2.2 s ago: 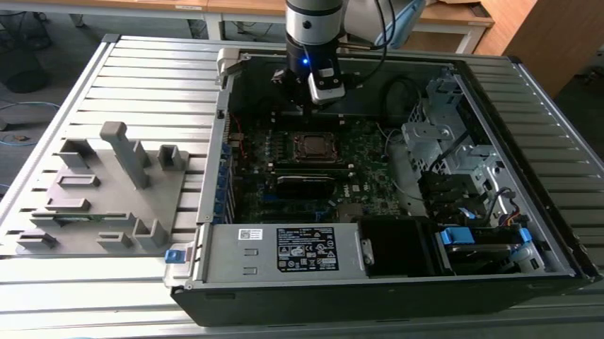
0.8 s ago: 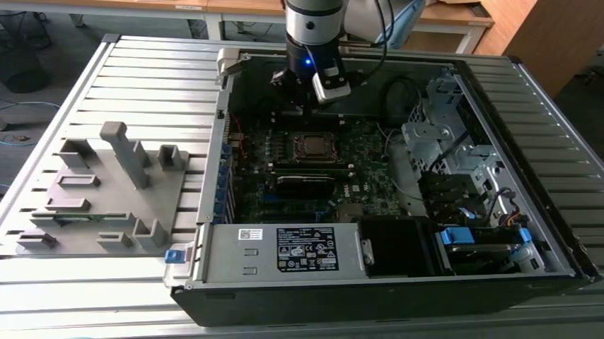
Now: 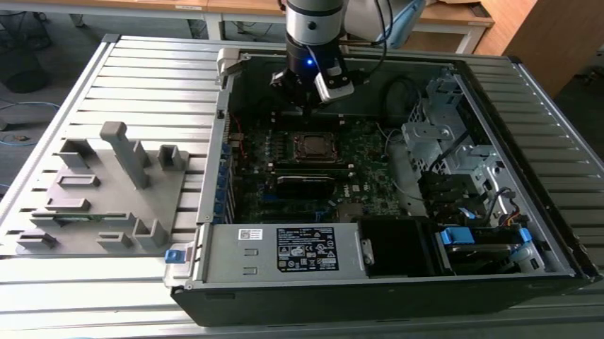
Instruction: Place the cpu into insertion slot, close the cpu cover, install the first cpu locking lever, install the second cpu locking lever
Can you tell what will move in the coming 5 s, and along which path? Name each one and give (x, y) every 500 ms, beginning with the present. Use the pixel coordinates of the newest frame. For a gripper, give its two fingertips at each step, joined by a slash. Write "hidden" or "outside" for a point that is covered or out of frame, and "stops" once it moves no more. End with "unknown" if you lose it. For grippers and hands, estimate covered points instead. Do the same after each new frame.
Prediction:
gripper: (310, 121)/(309, 121) (313, 121)/(313, 121) (319, 121)/(319, 121) stops

